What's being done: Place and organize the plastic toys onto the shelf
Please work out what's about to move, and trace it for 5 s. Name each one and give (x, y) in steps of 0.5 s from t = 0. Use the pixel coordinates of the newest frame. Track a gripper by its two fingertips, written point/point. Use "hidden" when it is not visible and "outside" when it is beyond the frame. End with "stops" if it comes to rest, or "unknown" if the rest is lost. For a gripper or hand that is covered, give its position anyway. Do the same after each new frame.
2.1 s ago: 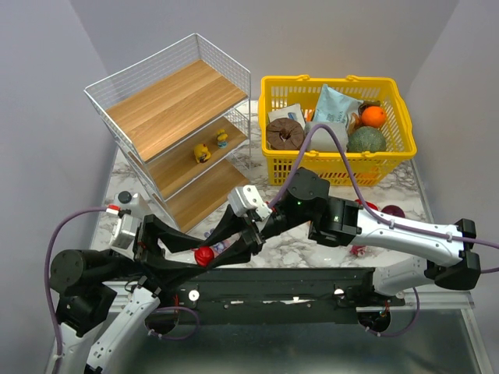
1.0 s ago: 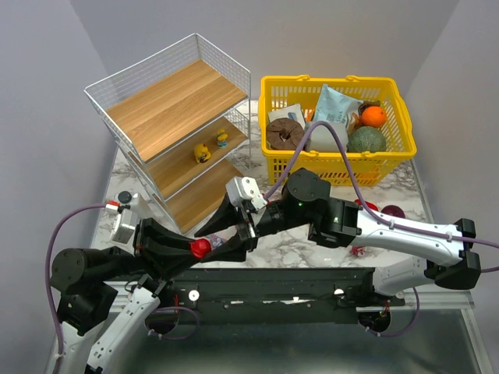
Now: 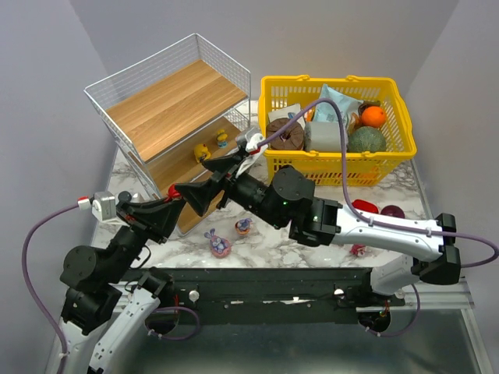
red-haired mermaid figurine: (175, 193) (172, 186) (172, 185) (172, 184) (173, 184) (181, 198) (180, 182) (177, 175) (172, 177) stops
robot's left gripper: (180, 195)/(185, 197) (176, 189)/(181, 191) (176, 188)/(181, 190) (176, 187)/(181, 188) (167, 193)/(185, 197) (134, 213)/(159, 218) (127, 213)/(155, 216) (127, 213)/(155, 215) (120, 213)/(149, 216) stops
robot's right gripper: (175, 186)/(200, 164) (161, 187)/(193, 174) (160, 182)/(185, 175) (162, 185)/(178, 181) (163, 184)/(179, 179) (173, 200)/(186, 191) (169, 184)/(182, 175) (166, 179)/(177, 171) (162, 180)/(173, 172) (159, 176)/(171, 169) (157, 179)/(174, 169)

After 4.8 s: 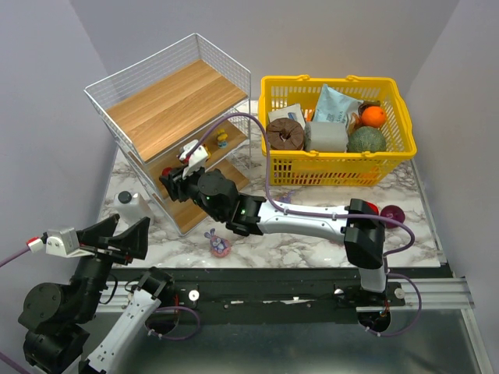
purple bunny in orange cupcake: hidden hidden (243, 227) (243, 227) hidden hidden hidden hidden hidden (209, 199) (208, 198)
robot's left gripper: (118, 213)/(147, 215) (117, 213)/(146, 215) (116, 210)/(145, 212) (130, 202)/(160, 205) (132, 206)/(161, 210) stops
robot's right gripper: (160, 178)/(172, 170) (154, 181)/(177, 167) (165, 183)/(189, 167) (210, 210)/(231, 192) (231, 231)/(254, 223) (234, 233)/(256, 229) (232, 227)/(251, 224) (232, 224)/(247, 222) (226, 208)/(241, 204) (204, 198)/(217, 193) (201, 201)/(214, 196)

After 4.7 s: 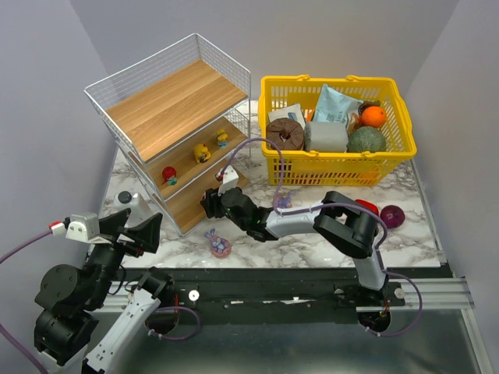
purple bunny sitting in pink donut: (218, 244) (218, 244) (218, 244) (218, 244) (218, 244) (218, 244) (217, 243) (210, 238) (199, 224) (192, 220) (188, 217)
robot's right gripper: (202, 200)/(215, 194) (201, 201)/(214, 196) (199, 200)/(213, 195) (197, 202)/(217, 195) (203, 202)/(223, 193) (206, 251)/(223, 233) (209, 251)/(225, 238) (204, 243)/(217, 234) (191, 227)/(204, 218) (184, 223)/(197, 214) (179, 220)/(193, 212)

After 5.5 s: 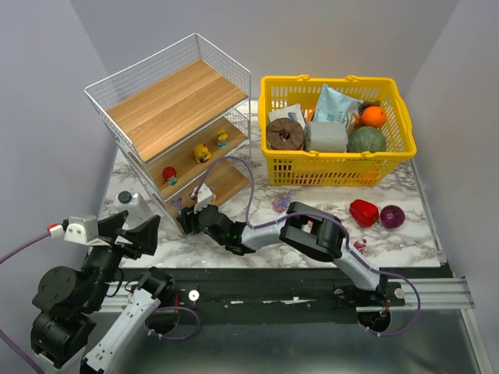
robot's right gripper: (178, 218)/(191, 209) (177, 221)/(194, 209) (189, 224)/(207, 211) (243, 213)/(265, 213) (277, 210)/(298, 217) (281, 197)/(296, 202) (281, 195)/(289, 197) (259, 189)/(267, 192) (244, 187)/(251, 191) (242, 186)/(249, 191) (239, 183)/(245, 187)

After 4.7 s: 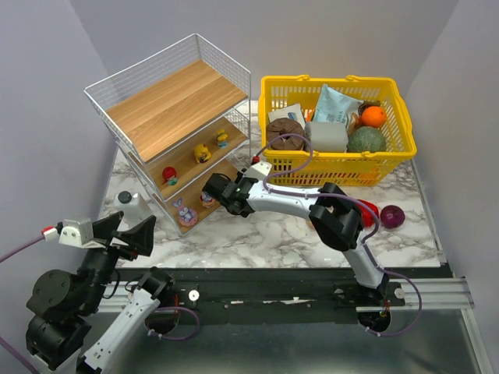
robot's right gripper: (240, 185)/(247, 189) (237, 182)/(244, 186) (235, 181)/(248, 189) (234, 179)/(249, 188) (239, 183)/(246, 186) (237, 181)/(237, 181) (239, 179)/(239, 180) (239, 178)/(240, 179) (238, 177)/(239, 178) (241, 178)/(241, 179) (243, 180)/(244, 180)

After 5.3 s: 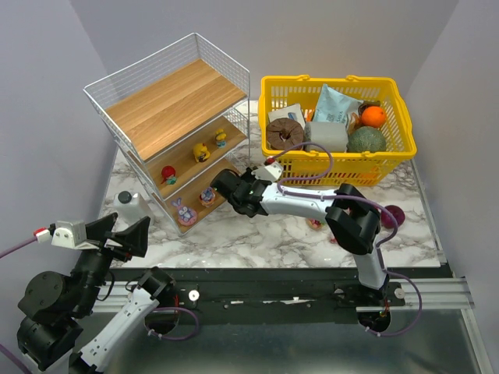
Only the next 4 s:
robot's left gripper: (117, 212)/(148, 215) (117, 212)/(148, 215) (116, 212)/(147, 215) (115, 212)/(146, 215) (115, 212)/(146, 215) (116, 212)/(146, 215) (113, 215)/(143, 218) (118, 219)/(146, 222) (126, 219)/(153, 224)
robot's right gripper: (242, 177)/(242, 178) (236, 175)/(237, 176) (233, 173)/(234, 175) (234, 175)/(238, 178) (231, 173)/(243, 184) (228, 167)/(243, 180) (241, 173)/(258, 184) (291, 204)/(311, 215) (318, 216)/(335, 230)

